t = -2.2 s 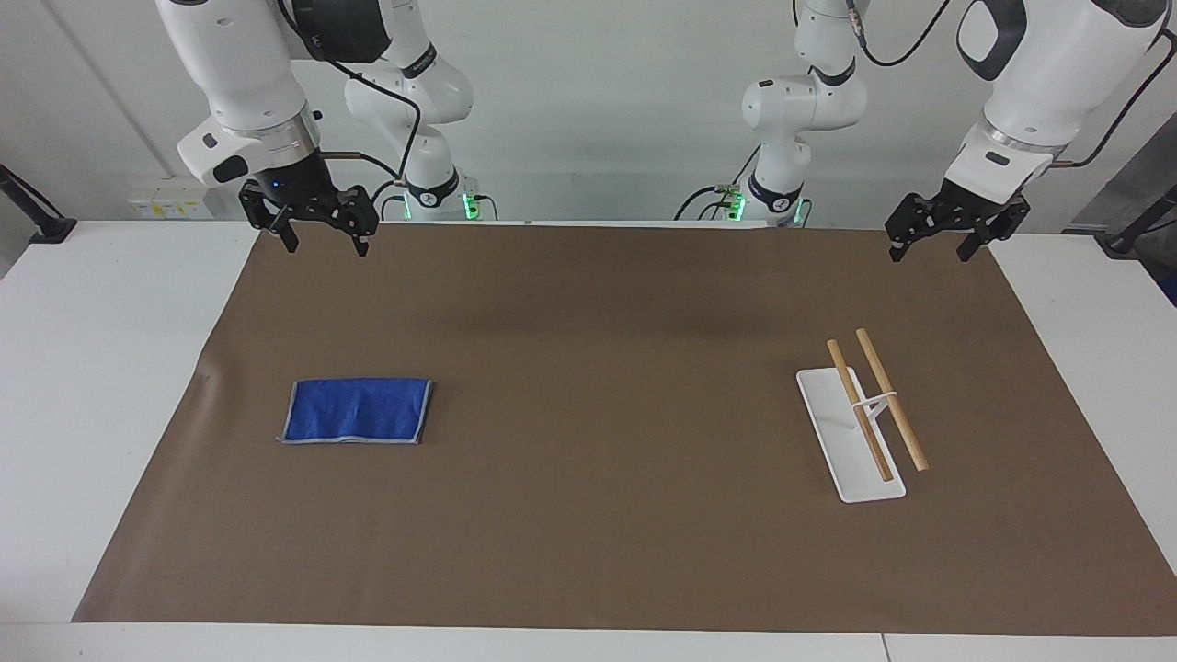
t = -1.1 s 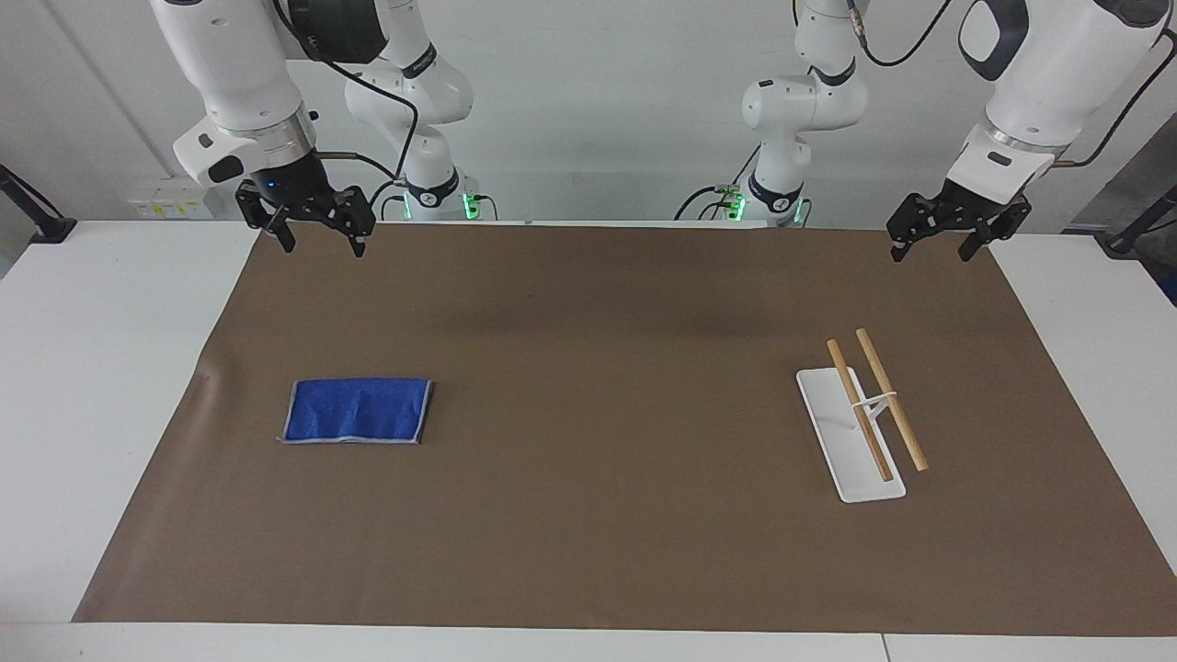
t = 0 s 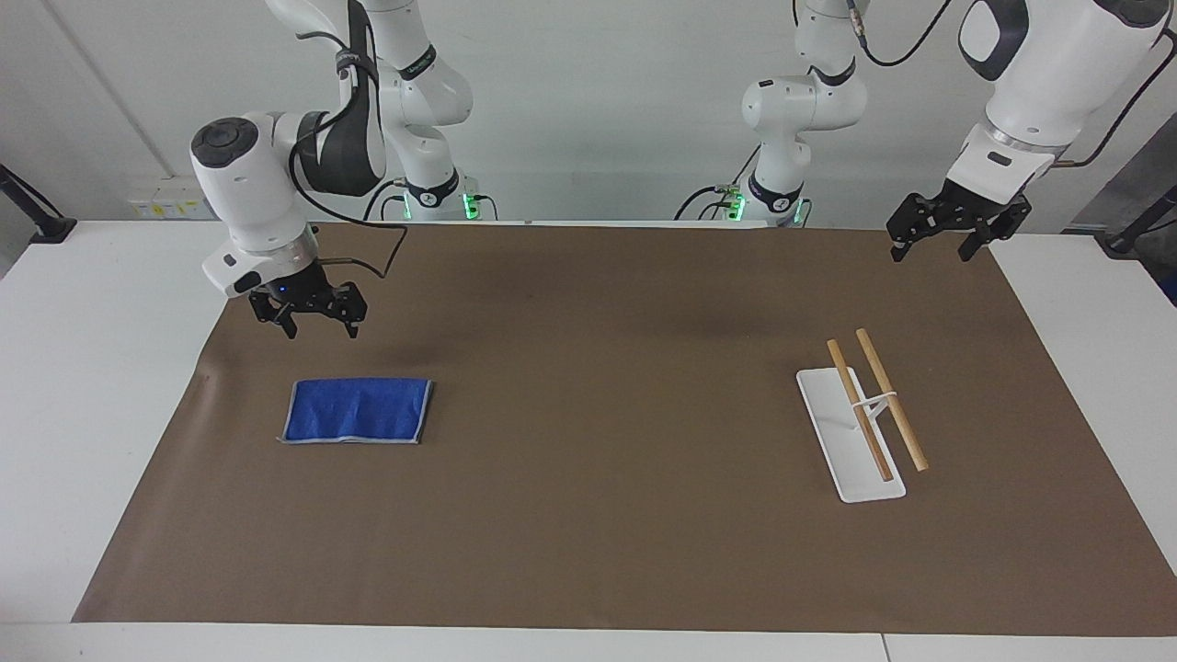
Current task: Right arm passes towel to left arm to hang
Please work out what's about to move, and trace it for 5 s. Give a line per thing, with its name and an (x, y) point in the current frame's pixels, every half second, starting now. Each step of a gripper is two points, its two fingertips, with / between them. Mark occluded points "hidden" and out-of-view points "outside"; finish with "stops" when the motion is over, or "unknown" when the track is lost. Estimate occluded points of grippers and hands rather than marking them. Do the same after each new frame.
blue towel: (357, 410) (357, 410) (357, 410) (357, 410) (362, 415) (368, 421) (424, 401) (478, 366) (533, 334) (580, 322) (612, 318)
robot's left gripper: (900, 256)/(962, 255) (900, 256)/(962, 255) (900, 256)/(962, 255) (895, 256)/(958, 255) (889, 256)/(952, 256) (859, 265)/(910, 263) (790, 291)/(820, 278) (765, 314)/(777, 298) (708, 344)/(698, 324) (671, 350)/(658, 331) (652, 347)/(638, 325)
robot's right gripper: (295, 335)/(352, 335) (303, 388)/(357, 387) (314, 407)/(366, 405) (322, 408)/(372, 406) (342, 412)/(356, 412) (353, 410)/(356, 410) (410, 380)/(412, 380) (465, 339)/(468, 338) (527, 313)/(528, 312) (567, 300)/(569, 299) (612, 296)/(613, 295)

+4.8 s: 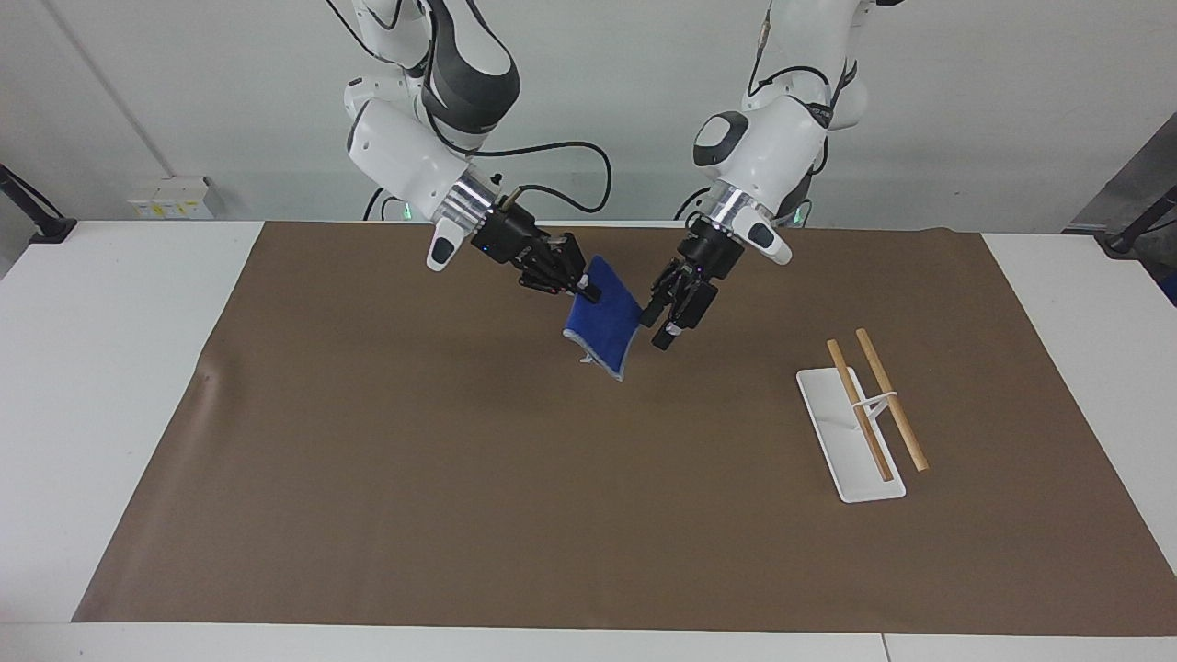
blue towel: (603, 318) (620, 318) (623, 317) (636, 309) (639, 313) (644, 316) (645, 316) (644, 316) (640, 315) (646, 319) (685, 362)
robot's left gripper: (660, 347)/(645, 327) (651, 349)/(638, 326) (651, 349)/(638, 326) (650, 341)/(633, 319) (666, 347)/(648, 326) (681, 353)/(667, 336) (694, 358)/(681, 342) (686, 356)/(676, 341) (674, 357)/(672, 354) (679, 358)/(678, 357) (726, 372)/(726, 371)
robot's right gripper: (597, 298)/(598, 298) (614, 298)/(615, 297) (618, 300)/(619, 299) (639, 293)/(640, 292) (635, 295)/(637, 294) (632, 296)/(633, 295) stops

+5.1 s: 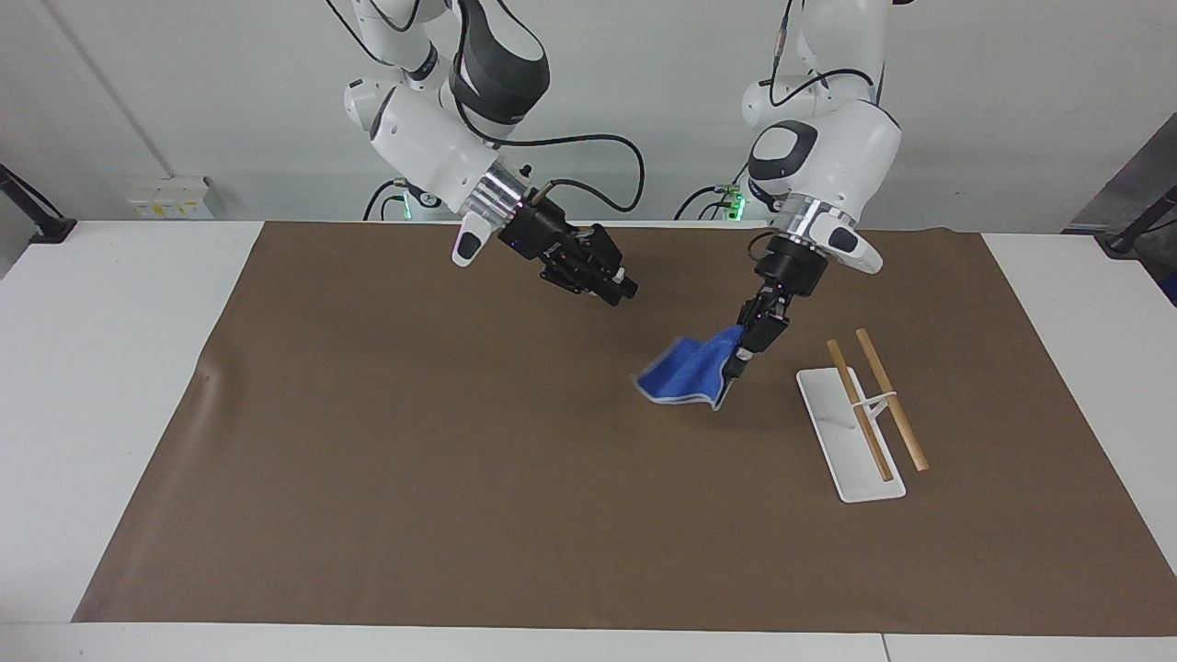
blue towel: (691, 370) (740, 384) (848, 402) (880, 407) (889, 408) (883, 409) (873, 410) stops
robot's left gripper: (733, 375)/(732, 374) (776, 390)/(776, 390) (880, 411)/(880, 411) (964, 415)/(964, 415) (967, 412)/(966, 411) (961, 404)/(959, 402) (980, 405)/(954, 385) (977, 403)/(960, 380) (987, 371)/(1003, 347) (992, 297)/(1029, 278) (963, 273)/(1018, 264)
robot's right gripper: (620, 299)/(634, 292) (585, 305)/(622, 286) (480, 300)/(525, 287) (387, 261)/(445, 258) (344, 248)/(408, 252) (339, 259)/(404, 261) (331, 259)/(397, 259) (321, 260)/(387, 260) (299, 254)/(366, 255) (281, 241)/(349, 242) (286, 242)/(353, 242)

